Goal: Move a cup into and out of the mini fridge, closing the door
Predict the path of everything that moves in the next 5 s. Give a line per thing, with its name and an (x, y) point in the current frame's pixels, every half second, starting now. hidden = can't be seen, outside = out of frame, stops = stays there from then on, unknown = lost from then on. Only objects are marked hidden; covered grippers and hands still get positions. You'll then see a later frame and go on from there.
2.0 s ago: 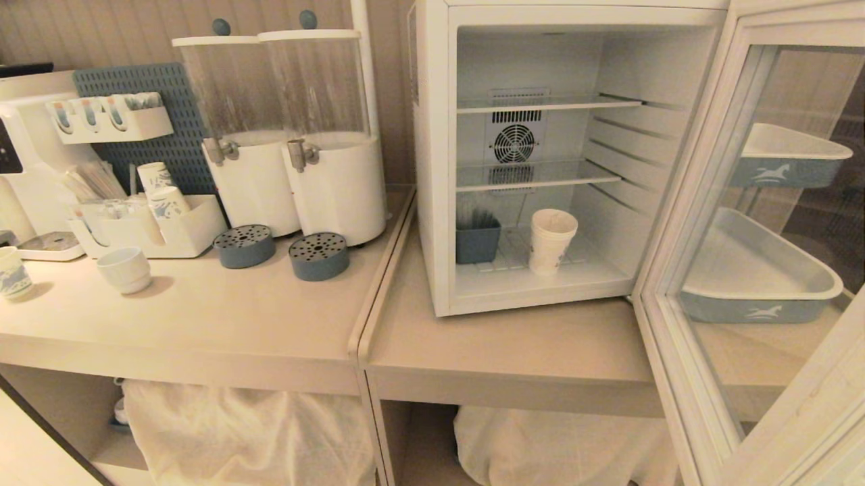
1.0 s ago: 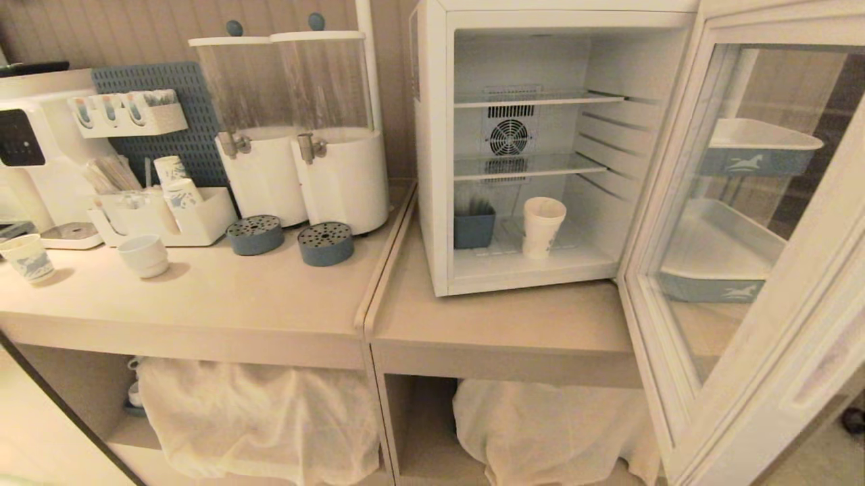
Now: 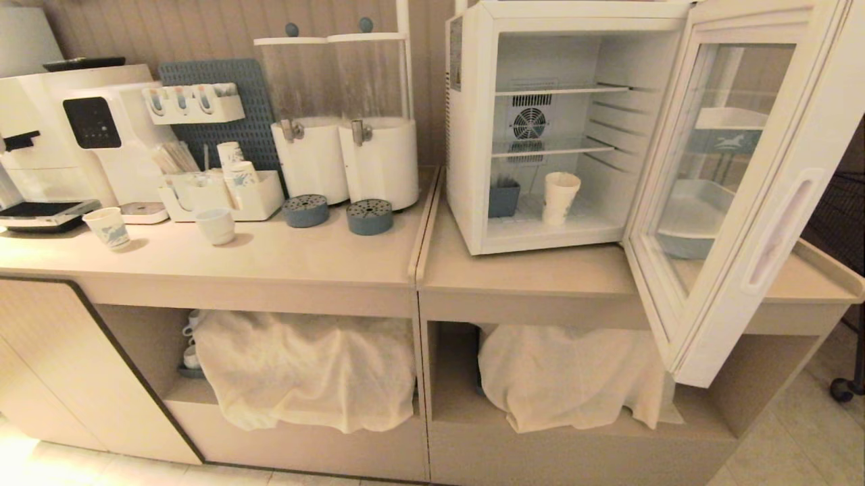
stacked white paper cup: (560, 197) (591, 193) (634, 193) (656, 204) (679, 215) (695, 224) stops
robot's right gripper: outside outside outside outside outside outside outside outside outside (837, 223) (700, 231)

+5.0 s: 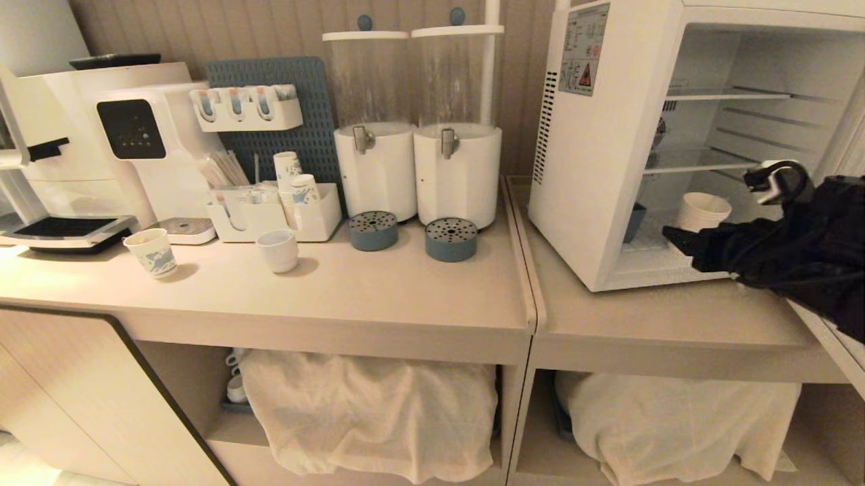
stacked white paper cup: (696, 224) (696, 224) (696, 224) (696, 224) (696, 224) (695, 225) (694, 225) (697, 227) (713, 236) hidden hidden
robot's right gripper: (700, 231) (706, 242) (709, 246) (707, 242) (697, 241) (691, 232) (685, 235) (682, 243) (700, 252) (744, 258) outside

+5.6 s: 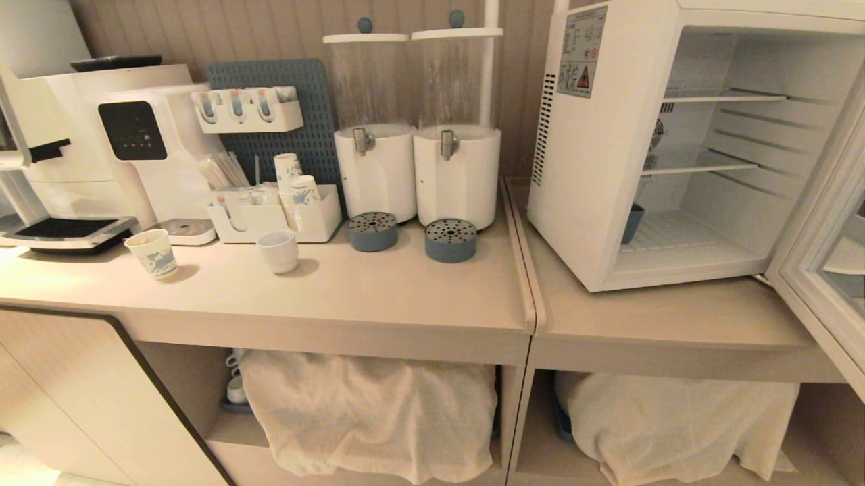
robot's right gripper: outside outside outside outside outside outside outside outside outside outside (817, 226)

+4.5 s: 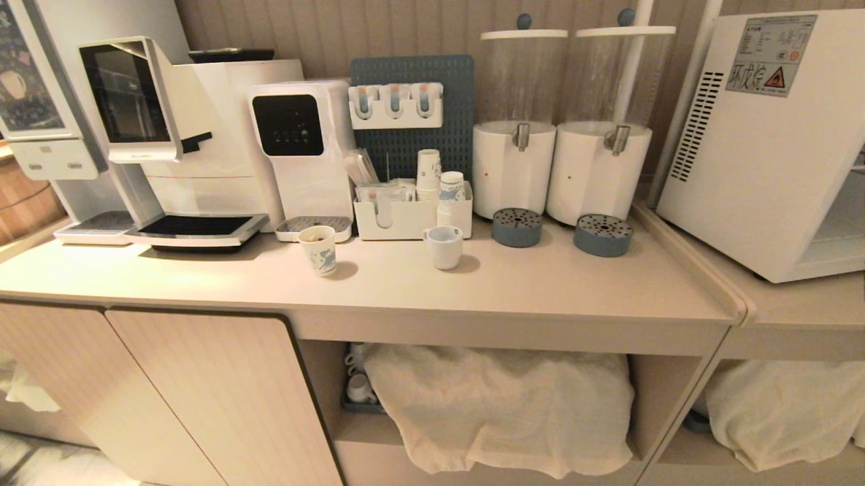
stacked white paper cup: hidden (797, 212) (691, 238) (630, 250) (615, 252) (600, 254) stops
robot's right gripper: outside (830, 222) (678, 264) (611, 251) (601, 268) (602, 268) (600, 273) (621, 258) (825, 209) outside outside

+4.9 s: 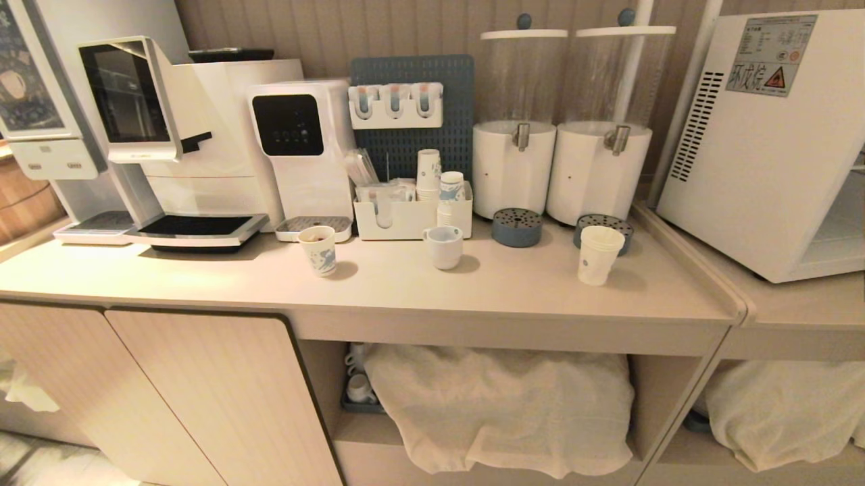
stacked white paper cup: (600, 254) (600, 254) (600, 254) (597, 251) (587, 242) (571, 240) (523, 240) (477, 243) (430, 244) (384, 244) (339, 246)

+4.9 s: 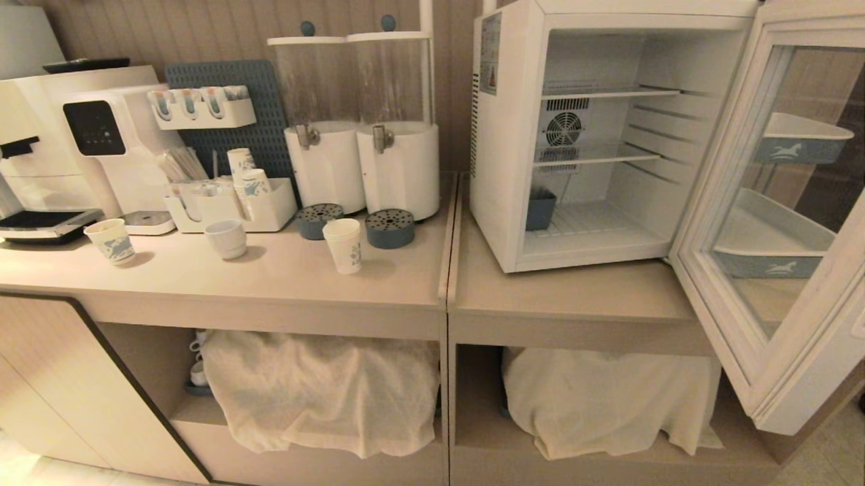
stacked white paper cup: (345, 246) (301, 246) (255, 247) stops
robot's right gripper: outside outside outside outside outside outside outside outside outside outside (770, 300)

